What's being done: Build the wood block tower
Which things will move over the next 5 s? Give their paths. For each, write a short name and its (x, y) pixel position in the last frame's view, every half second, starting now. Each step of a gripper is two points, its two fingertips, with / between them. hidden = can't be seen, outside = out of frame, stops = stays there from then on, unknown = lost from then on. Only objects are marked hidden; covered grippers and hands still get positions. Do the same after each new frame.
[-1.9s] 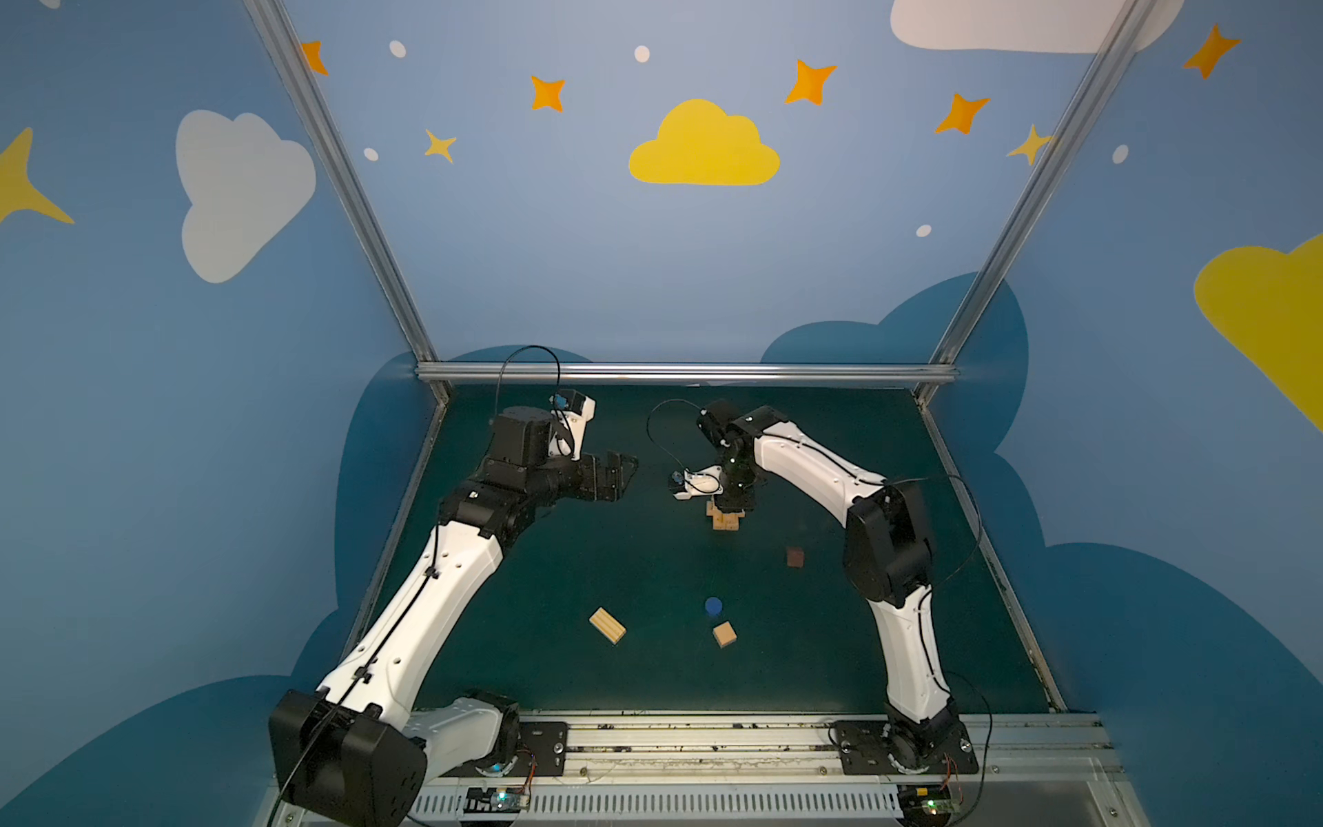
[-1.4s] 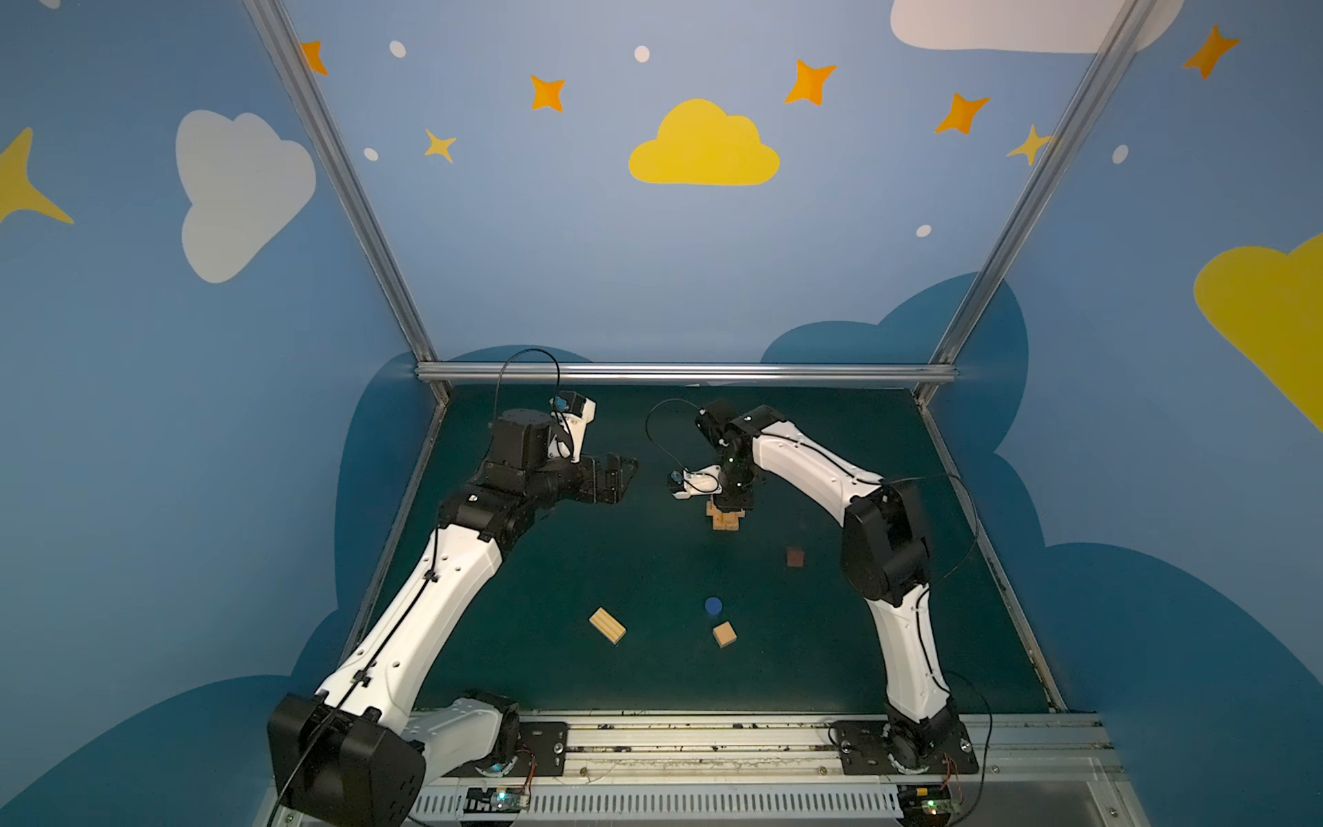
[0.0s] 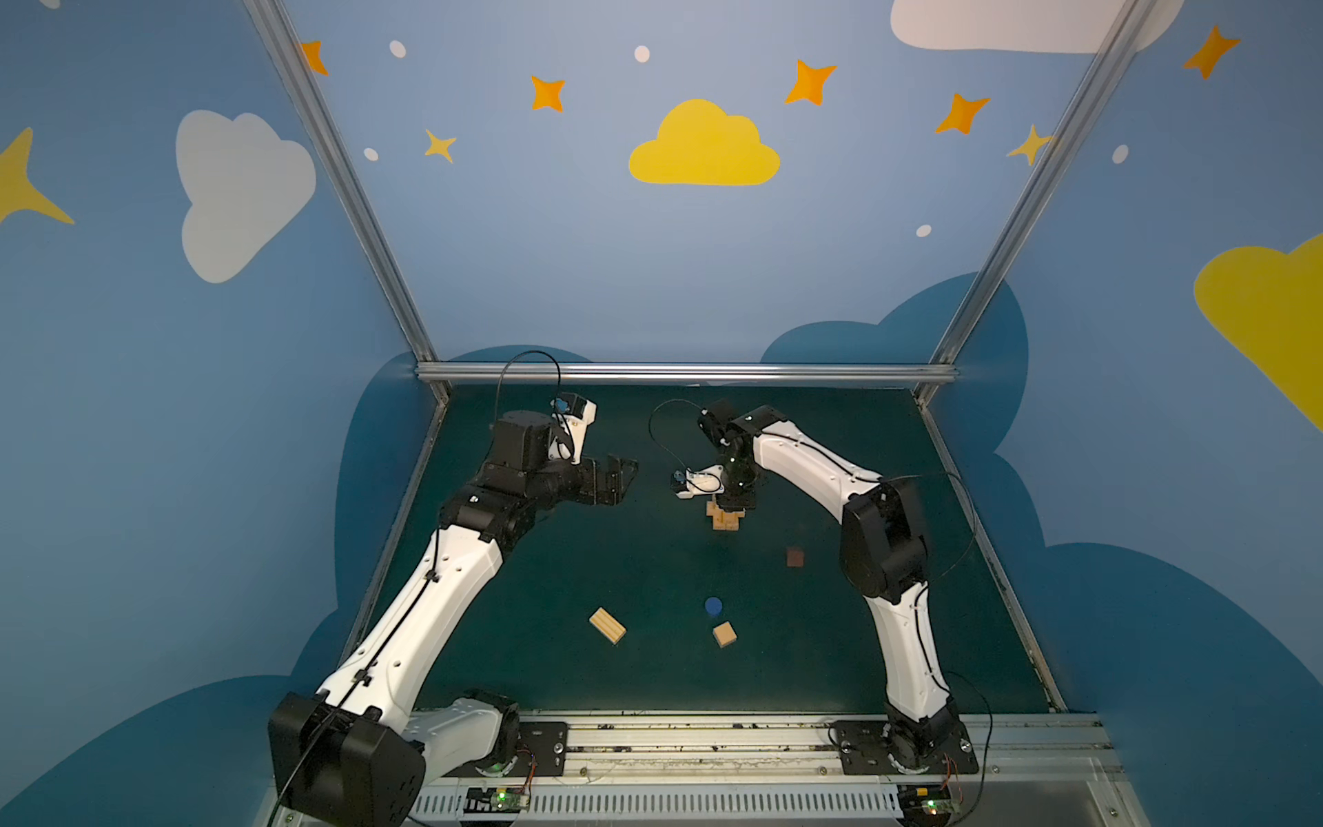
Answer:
left gripper: (637, 465)/(624, 498) (637, 465)/(624, 498) (637, 465)/(624, 498) (637, 465)/(624, 498) (637, 465)/(624, 498) (637, 465)/(624, 498) (637, 465)/(623, 500) (630, 473)/(616, 509) (615, 510)/(601, 548) (592, 540)/(582, 579) (568, 541)/(567, 580)
right gripper: (728, 511)/(728, 494) (728, 511)/(728, 494) (728, 511)/(728, 494) (728, 513)/(728, 494) (728, 512)/(728, 493) (728, 511)/(728, 490) (724, 509)/(724, 488) (717, 521)/(717, 498) (696, 566)/(698, 544) (656, 616)/(646, 592) (630, 640)/(609, 614)

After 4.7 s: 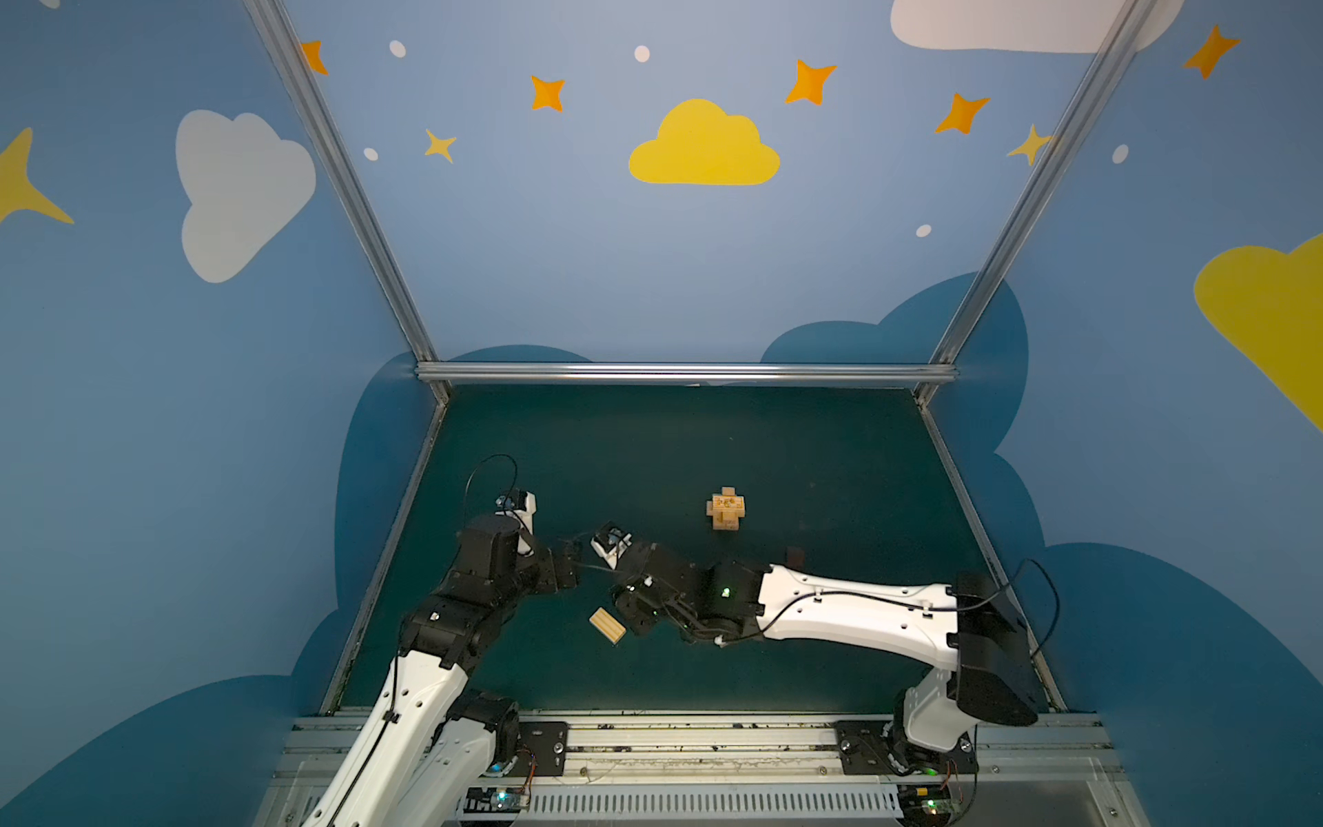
left gripper: (581, 546)/(575, 585) (560, 538)/(562, 577) (552, 536)/(555, 574) (543, 534)/(547, 572) stops
right gripper: (637, 633)/(618, 608) (626, 645)/(604, 618) (615, 643)/(611, 620) (605, 642)/(619, 622) (597, 641)/(622, 622) (595, 641)/(620, 622) (595, 639)/(618, 622) (597, 637)/(616, 622) (597, 637)/(616, 622) (606, 637)/(624, 622) (629, 620)/(648, 607)

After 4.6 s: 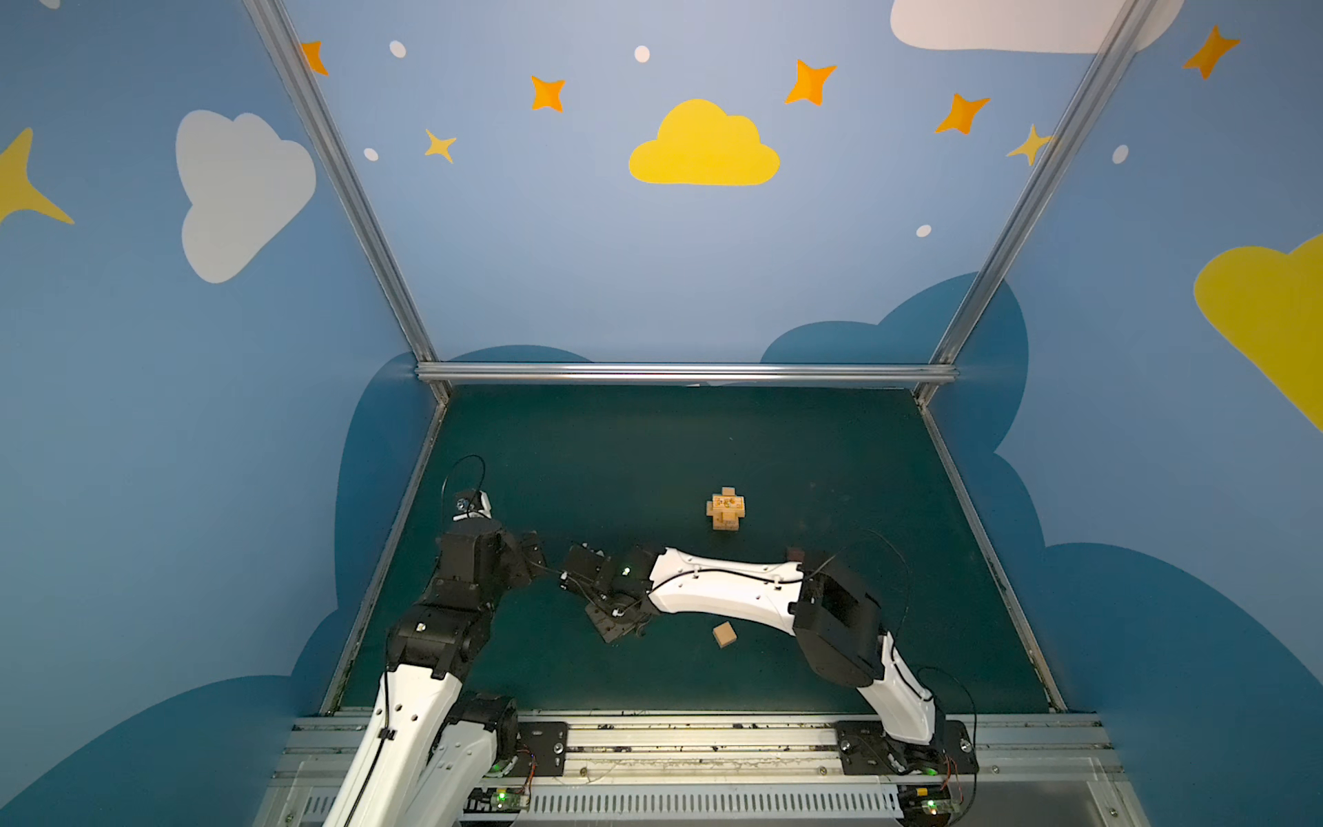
left gripper: (537, 533)/(542, 571) (537, 531)/(544, 571) (563, 530)/(567, 571) (674, 519)/(670, 556) (709, 521)/(707, 558) (711, 519)/(707, 554) (706, 521)/(700, 556) stops
right gripper: (608, 637)/(626, 622) (635, 616)/(653, 604) (689, 598)/(708, 589) (732, 583)/(750, 577) (742, 566)/(761, 562) (721, 531)/(740, 531) (718, 512)/(738, 512) stops

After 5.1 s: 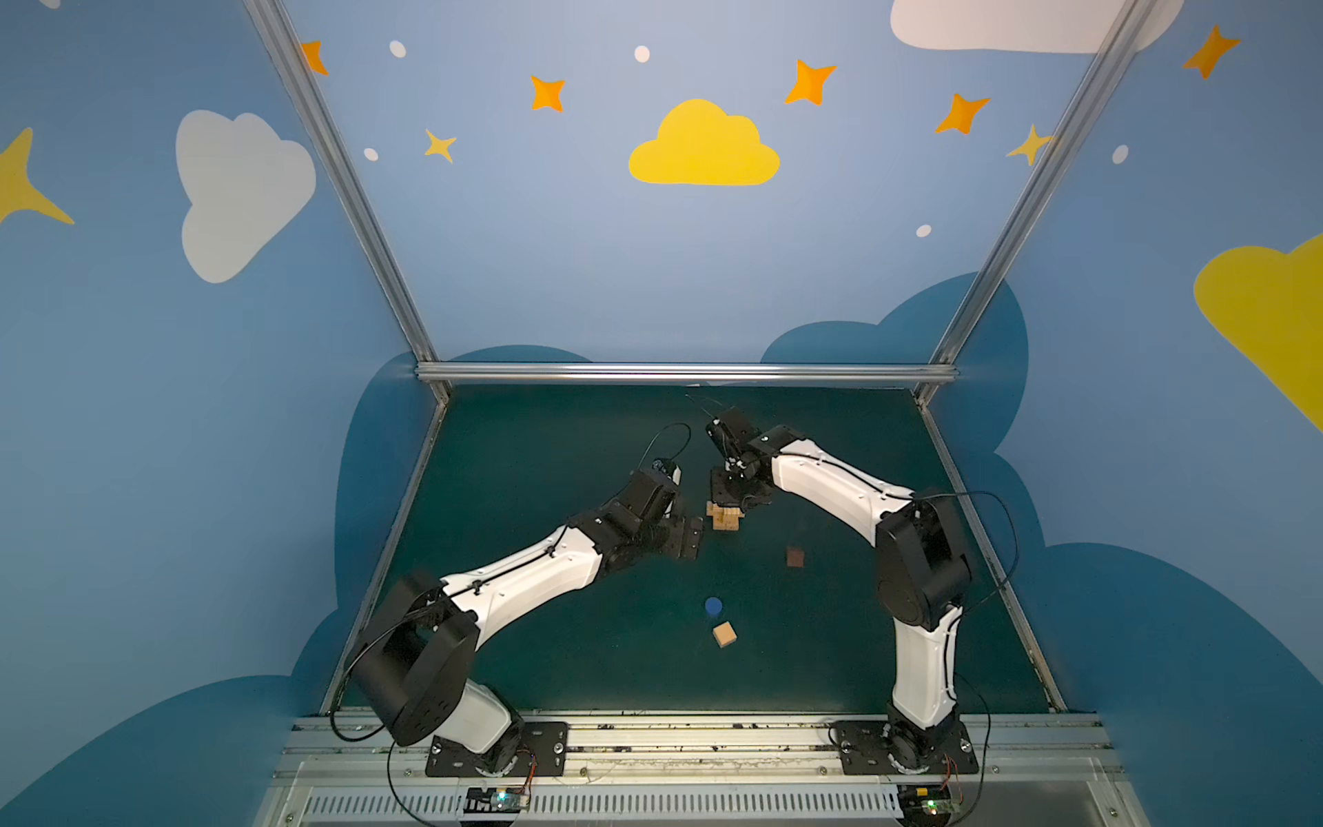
left gripper: (703, 521)/(695, 558) (703, 521)/(694, 558) (703, 521)/(693, 558) (702, 521)/(692, 558) (701, 521)/(692, 557) (702, 520)/(694, 554) (704, 516)/(698, 546) (709, 512)/(703, 541) (711, 508)/(707, 537) (713, 502)/(709, 531) (715, 496)/(711, 525)

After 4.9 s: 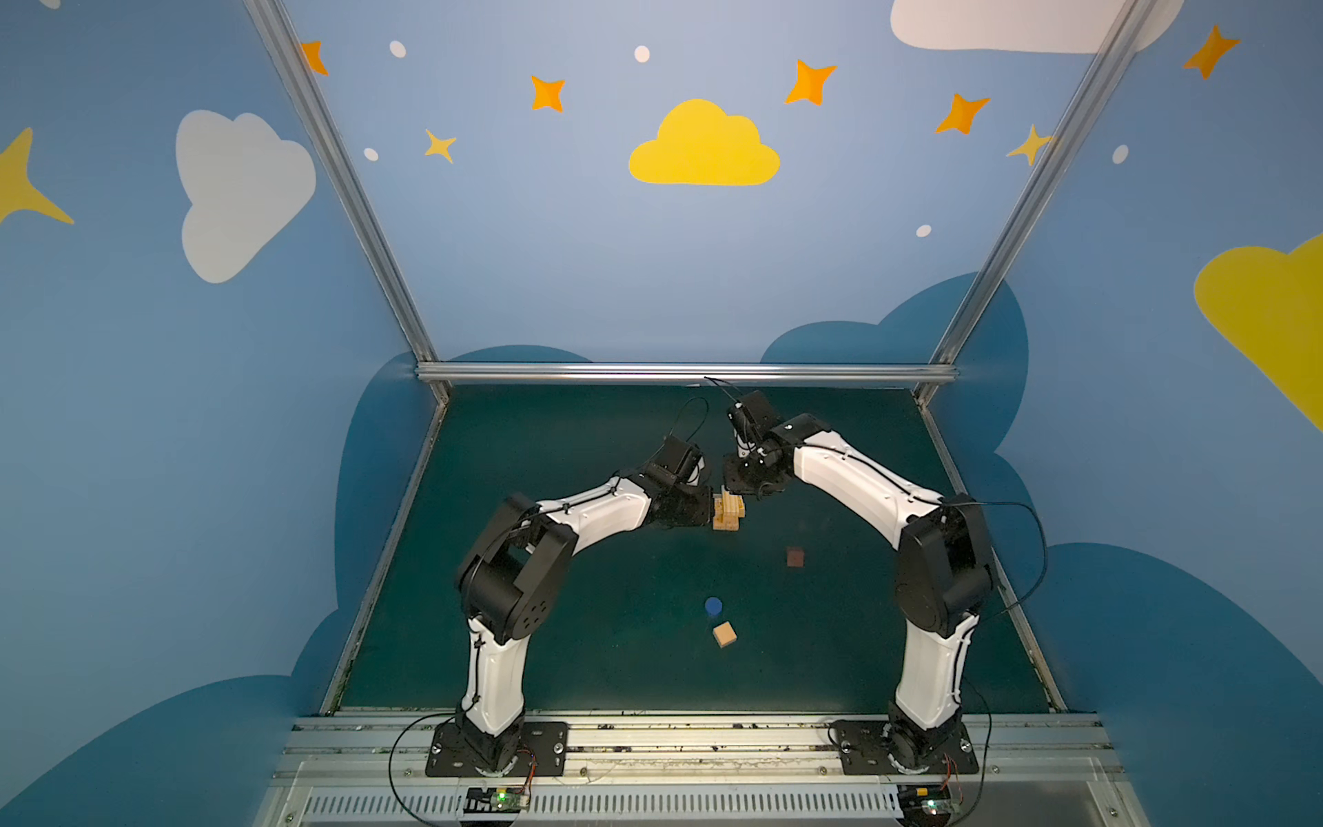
left gripper: (715, 496)/(711, 525) (715, 496)/(711, 525) (710, 493)/(705, 522) (704, 490)/(698, 519) (694, 495)/(686, 525) (668, 529)/(653, 564) (647, 555)/(626, 595) (645, 552)/(624, 593) (643, 549)/(622, 591) stops
right gripper: (732, 492)/(761, 494) (732, 492)/(761, 494) (737, 508)/(766, 508) (742, 524)/(771, 522) (744, 549)/(772, 544) (731, 605)/(759, 597) (721, 649)/(748, 639) (719, 649)/(746, 638) stops

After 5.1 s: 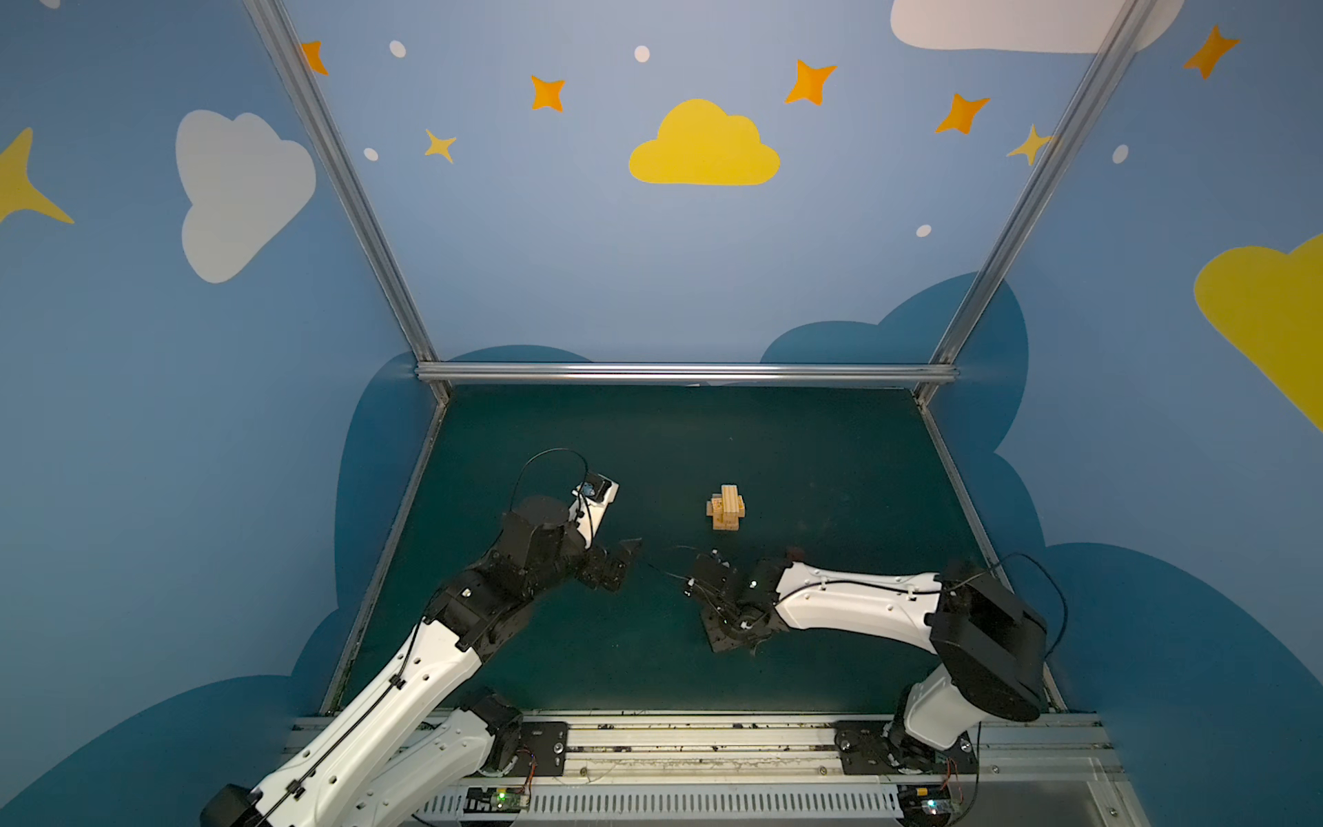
left gripper: (641, 542)/(620, 587) (641, 540)/(618, 583) (639, 538)/(618, 583) (646, 531)/(626, 575) (661, 519)/(645, 560) (666, 519)/(652, 557) stops
right gripper: (715, 645)/(738, 633) (715, 645)/(736, 633) (719, 643)/(739, 632) (733, 620)/(754, 613) (753, 571)/(774, 568) (744, 542)/(764, 539) (734, 512)/(755, 511) (727, 496)/(748, 496) stops

